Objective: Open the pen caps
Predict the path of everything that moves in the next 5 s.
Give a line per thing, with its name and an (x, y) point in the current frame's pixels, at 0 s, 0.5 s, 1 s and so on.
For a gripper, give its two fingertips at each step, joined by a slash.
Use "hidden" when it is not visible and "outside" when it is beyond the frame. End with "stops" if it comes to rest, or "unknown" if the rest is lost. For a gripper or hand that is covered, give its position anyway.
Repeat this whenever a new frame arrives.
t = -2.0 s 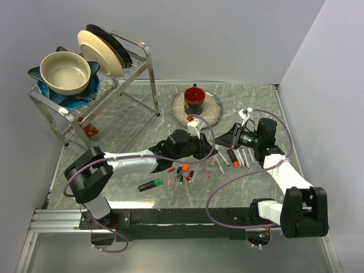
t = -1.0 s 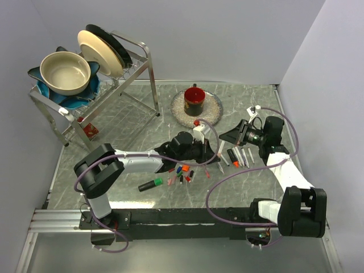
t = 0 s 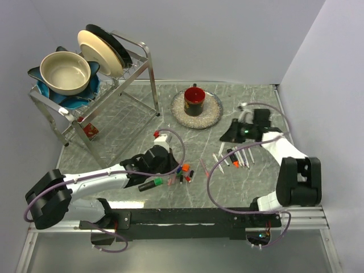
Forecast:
white pen: (222, 148) (213, 161) stops
pink pen: (205, 168) (205, 168) (205, 168) (205, 168) (206, 167) (208, 167) (213, 165) stops
black-bodied green highlighter: (148, 185) (148, 185) (148, 185) (148, 185) (149, 185) (149, 186) (150, 188) (150, 188) (152, 188) (156, 184) (178, 156)
green highlighter cap: (158, 182) (158, 182) (158, 182) (158, 182) (158, 182) (158, 181) (158, 181) hidden hidden hidden (177, 145)
robot's left gripper: (178, 165)/(178, 165) (163, 171)/(163, 171) (161, 173)/(164, 173) (155, 172)/(168, 170) (145, 179)/(161, 172) (145, 184)/(160, 173) (142, 183)/(161, 177) (141, 184)/(160, 185) (151, 187)/(158, 188) (156, 183)/(158, 183) (179, 154)/(181, 154)
robot's right gripper: (220, 140)/(221, 140) (209, 155)/(210, 155) (210, 157)/(213, 155) (200, 164)/(200, 164) (198, 170)/(198, 170) (204, 167)/(204, 167) (203, 164)/(203, 164) (203, 162)/(203, 162) (205, 158)/(205, 157) (204, 158)/(204, 158) (200, 163)/(202, 153)

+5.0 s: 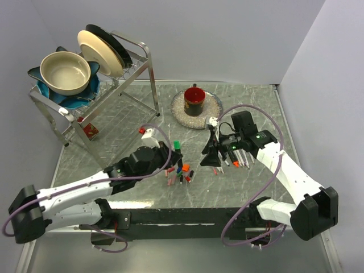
black-bodied green highlighter: (179, 156) (190, 147) (196, 144) (197, 147) (199, 149) (201, 150) (204, 143) (206, 134) (208, 128) (208, 135) (213, 140)
green highlighter cap: (177, 145) (187, 137) (192, 135) (191, 139) (192, 142) (195, 143) (197, 137) (199, 129) (201, 123) hidden hidden
robot's left gripper: (179, 155)/(181, 154) (193, 140)/(196, 140) (198, 142)/(200, 141) (191, 140)/(200, 136) (189, 138)/(196, 135) (193, 140)/(196, 139) (199, 141)/(202, 139) (196, 123)/(199, 122) (199, 115)/(201, 114) (199, 113)/(202, 111) (169, 64)/(172, 61)
robot's right gripper: (200, 163)/(202, 153) (198, 157)/(202, 147) (197, 147)/(201, 144) (199, 149)/(199, 149) (199, 154)/(200, 153) (199, 154)/(200, 153) (198, 158)/(198, 156) (197, 141)/(197, 139) (203, 134)/(204, 132) (207, 133)/(208, 132) (211, 151)/(212, 149)

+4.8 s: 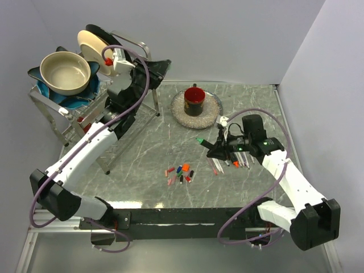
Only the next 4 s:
black-bodied green highlighter: (206, 144) (224, 137) (231, 146) (230, 150) (227, 154) stops
robot's left gripper: (166, 64)/(169, 61) (174, 108)/(177, 107) (154, 165)/(158, 164) (154, 179)/(158, 178) (160, 178)/(164, 177) (160, 178)/(167, 176) (154, 177)/(169, 174) (155, 141)/(169, 147) (141, 137)/(157, 145)
robot's right gripper: (207, 154)/(207, 153) (224, 147)/(225, 146) (230, 156)/(231, 156) (230, 160)/(232, 159) (228, 161)/(231, 159) (228, 157)/(231, 155) (232, 149)/(235, 147) (247, 134)/(266, 127) (262, 123)/(285, 124)

